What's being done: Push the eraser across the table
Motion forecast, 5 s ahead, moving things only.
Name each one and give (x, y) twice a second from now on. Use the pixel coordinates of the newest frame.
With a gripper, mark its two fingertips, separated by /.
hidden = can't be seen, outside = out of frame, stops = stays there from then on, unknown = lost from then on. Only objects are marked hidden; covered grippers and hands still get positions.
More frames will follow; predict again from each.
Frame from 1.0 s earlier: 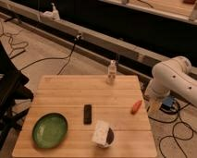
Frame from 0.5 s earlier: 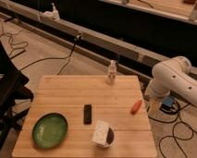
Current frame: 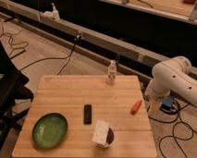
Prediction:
black rectangular eraser: (88, 114) (88, 114) (88, 114) (88, 114) (88, 114) (88, 114) (88, 114) (88, 114) (85, 114) (83, 114) (77, 113)
robot's right gripper: (151, 113)/(147, 95) (151, 112)/(147, 95) (149, 106)/(148, 101) (146, 99)/(146, 97) (125, 101)/(125, 100) (110, 109)/(110, 107) (111, 109)/(110, 108) (105, 111)/(105, 110) (99, 114)/(98, 113) (91, 116)/(91, 115) (84, 117)/(84, 116)

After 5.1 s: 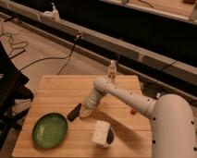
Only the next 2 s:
black rectangular eraser: (75, 112) (70, 110) (65, 107) (61, 103) (57, 99)
robot's right gripper: (82, 117)/(81, 116) (75, 116)/(74, 115) (70, 112)/(69, 111) (64, 108)/(64, 107) (60, 103)/(59, 102)

